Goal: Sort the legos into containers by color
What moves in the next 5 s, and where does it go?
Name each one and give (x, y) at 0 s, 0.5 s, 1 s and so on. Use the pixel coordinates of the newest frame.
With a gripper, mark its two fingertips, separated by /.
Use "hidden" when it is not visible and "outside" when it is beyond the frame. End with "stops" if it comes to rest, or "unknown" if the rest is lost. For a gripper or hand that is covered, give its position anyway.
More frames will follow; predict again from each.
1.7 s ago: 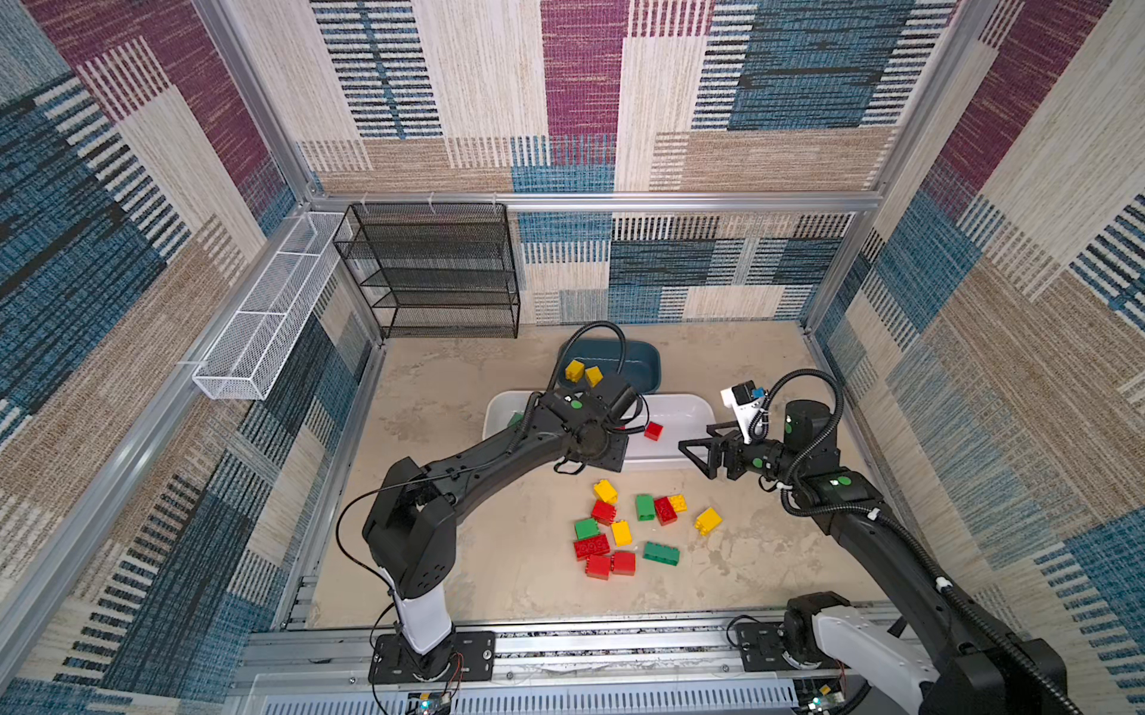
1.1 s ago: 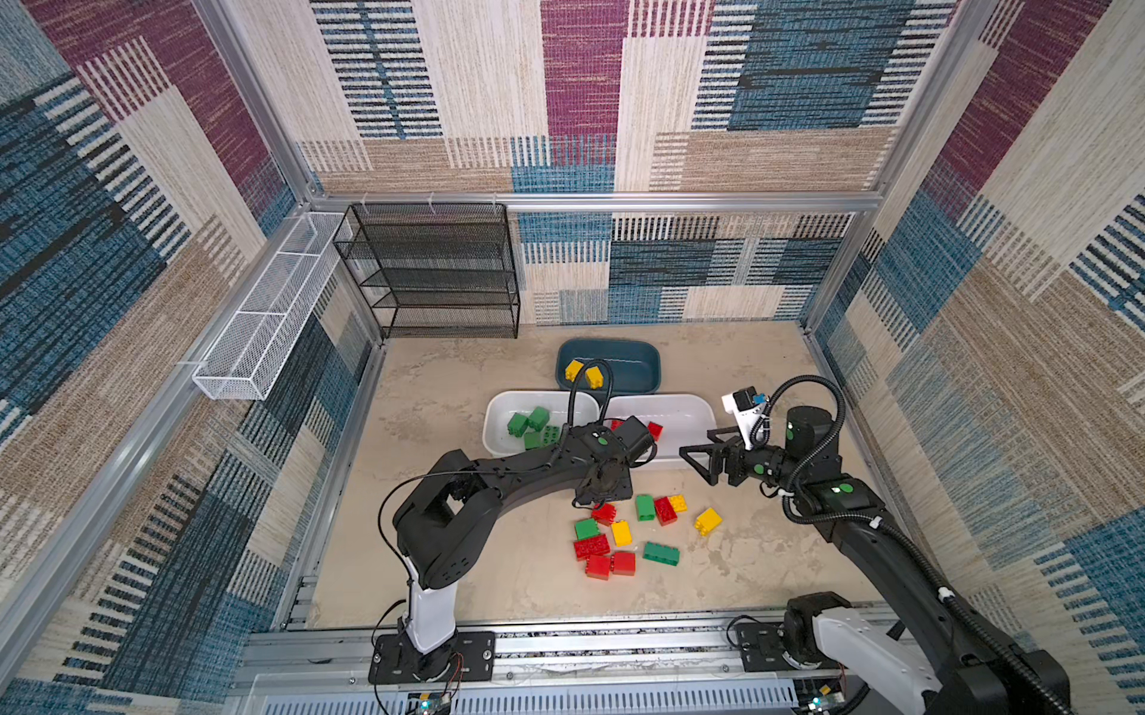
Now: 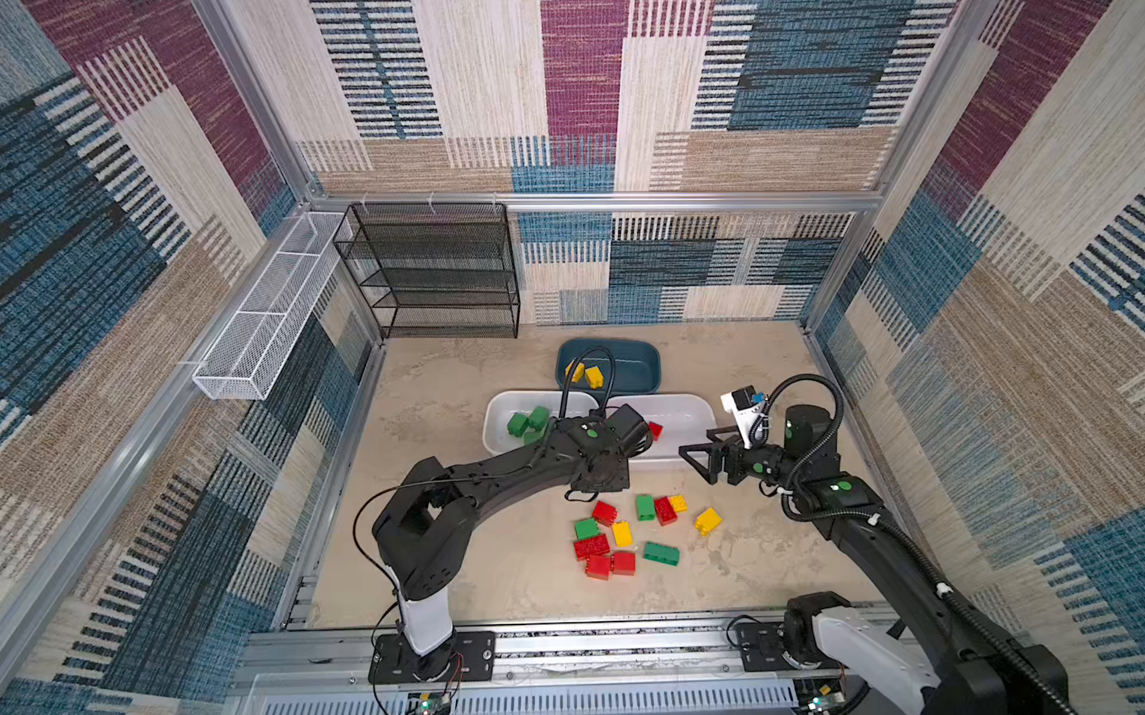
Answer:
robot's left gripper: (598, 480)/(613, 479) (600, 398)/(614, 399) (606, 360)/(618, 362) (597, 353)/(624, 356) (589, 398)/(618, 405) (580, 486)/(603, 505) (582, 516)/(599, 540) (578, 515)/(590, 534) (575, 514)/(586, 530) (578, 500)/(587, 513) (544, 409)/(557, 416)

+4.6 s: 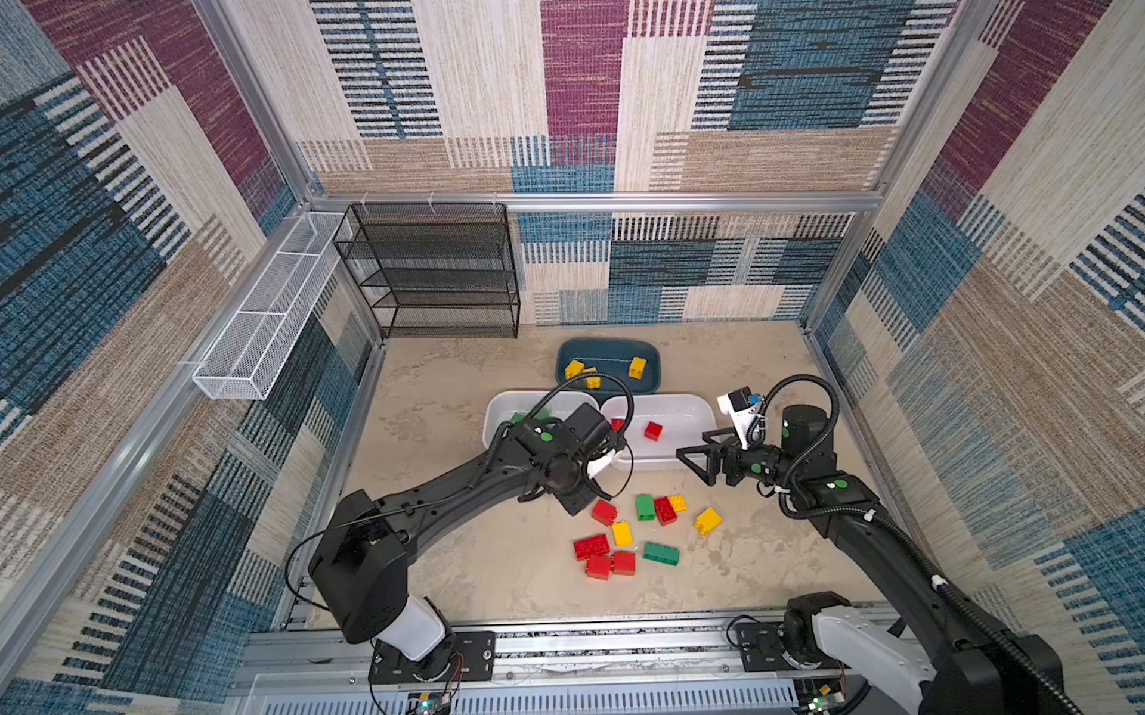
red lego brick: (603, 511) (603, 511) (603, 511) (603, 511) (603, 512) (604, 512) (605, 513) hidden hidden hidden (637, 431)
robot's left gripper: (576, 486)/(585, 498) (537, 412)/(550, 418) (518, 434)/(534, 439) (531, 447)/(558, 455) (571, 495)/(601, 499) (583, 508)/(615, 498) (585, 519)/(611, 504) (585, 525)/(600, 517) (588, 492)/(603, 489) (627, 426)/(643, 428) (625, 416)/(653, 419)

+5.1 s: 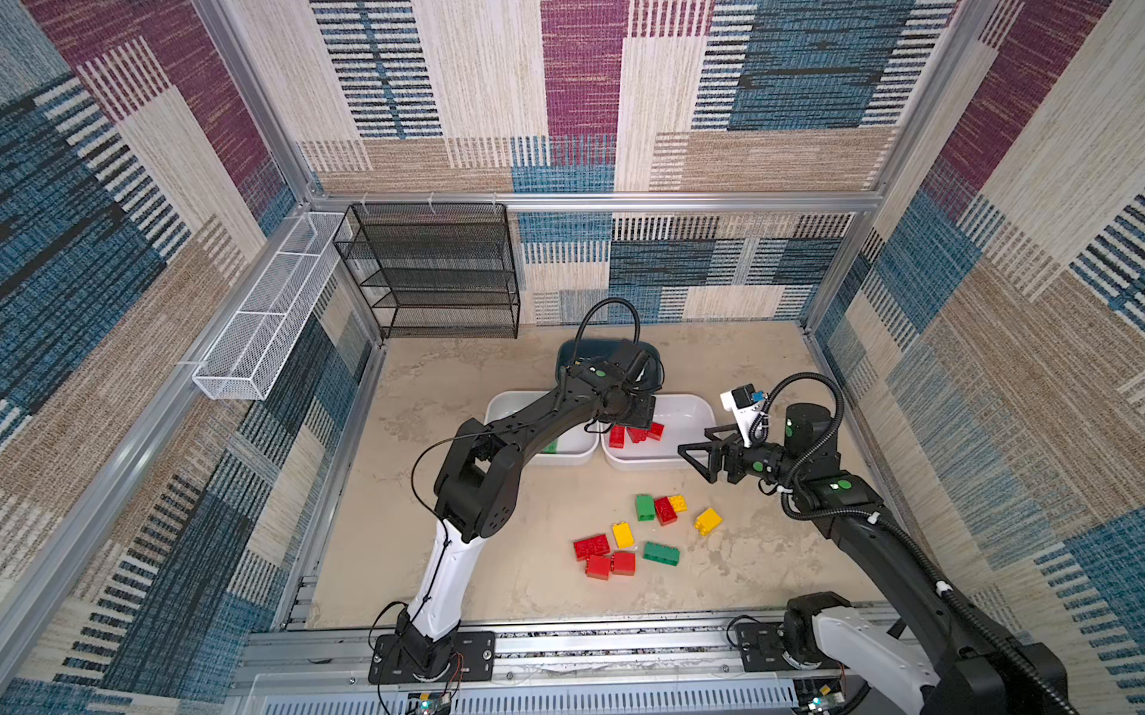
long red lego brick: (590, 545) (590, 545) (590, 545) (590, 545) (590, 545) (590, 545) (587, 544) (588, 520) hidden (669, 419) (672, 420)
robot's left gripper: (624, 414)/(652, 418) (585, 455)/(614, 468) (547, 484)/(583, 504) (522, 483)/(562, 498) (513, 477)/(551, 487) (512, 479)/(549, 488) (508, 478)/(546, 487) (507, 477)/(545, 486) (514, 474)/(550, 482) stops
robot's right gripper: (679, 448)/(704, 433) (678, 454)/(701, 438) (658, 473)/(677, 451) (614, 524)/(628, 484) (602, 545)/(608, 504) (603, 555)/(605, 515) (589, 560)/(588, 531) (583, 534)/(583, 518) (648, 425)/(655, 413) (661, 422)/(670, 406) (626, 452)/(638, 419)

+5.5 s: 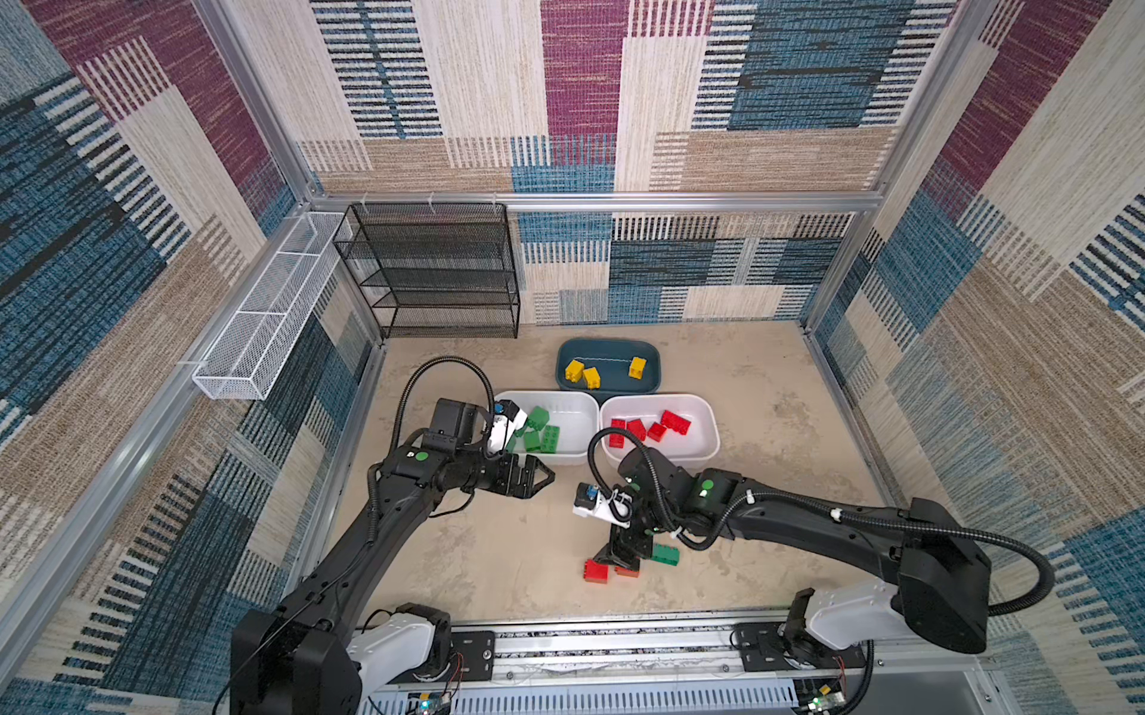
red lego brick: (596, 570) (596, 570) (591, 537) hidden hidden hidden (676, 450) (676, 450) (676, 450) hidden (676, 450)
robot's right gripper: (596, 560)/(602, 516) (599, 593)/(603, 556) (593, 559)/(596, 542) (665, 439)/(674, 426) (673, 444)/(682, 433) (637, 454)/(654, 429) (609, 526)/(635, 510) (613, 545)/(637, 535) (614, 542)/(630, 535) (614, 507)/(629, 502) (627, 395)/(641, 392)

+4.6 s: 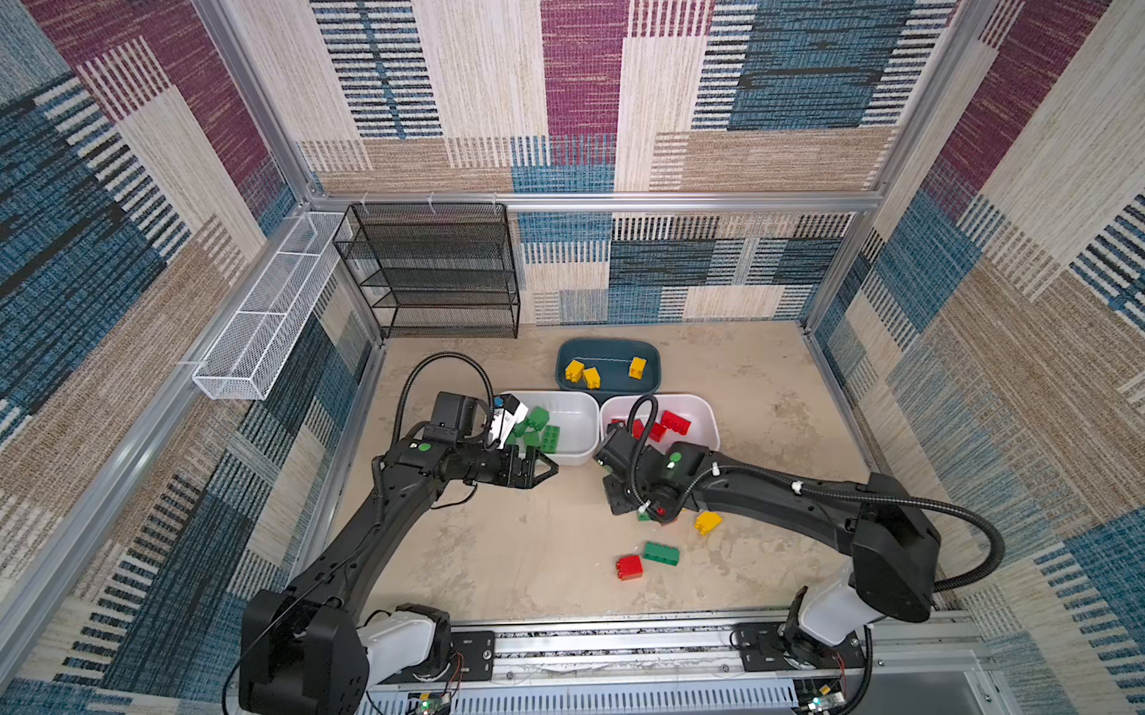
red lego brick: (628, 567) (628, 567) (628, 567) (628, 567) (628, 567) (628, 567) (628, 567) (628, 567) (622, 562) (623, 520) hidden
robot's right gripper: (614, 492)/(629, 488) (624, 386)/(638, 382) (602, 359)/(614, 356) (591, 359)/(612, 351) (604, 410)/(630, 400) (610, 533)/(632, 508) (614, 566)/(619, 525) (638, 590)/(635, 548) (628, 581)/(626, 562) (632, 496)/(636, 479) (671, 434)/(679, 421)

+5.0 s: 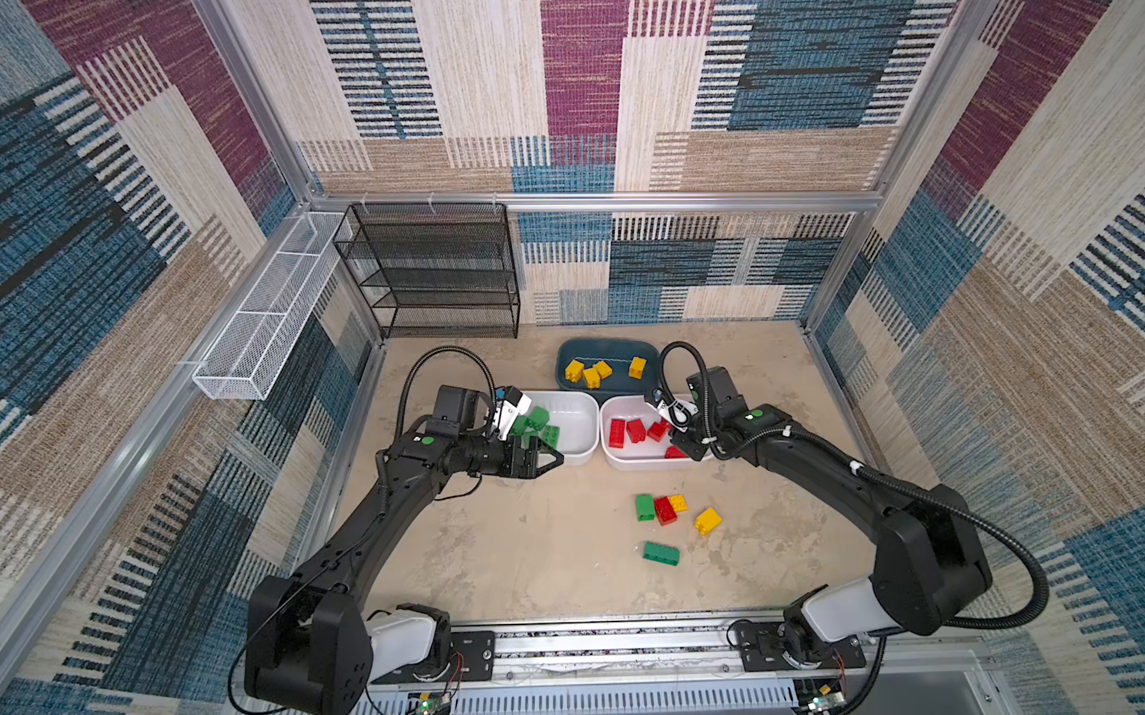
robot's right gripper: (671, 434)/(679, 421) (669, 449)/(684, 425) (631, 483)/(648, 458) (631, 520)/(654, 506) (633, 523)/(655, 511) (619, 519)/(640, 507) (616, 520)/(633, 508) (622, 513)/(635, 504) (629, 517)/(643, 506) (621, 522)/(640, 506) (616, 529)/(635, 514)

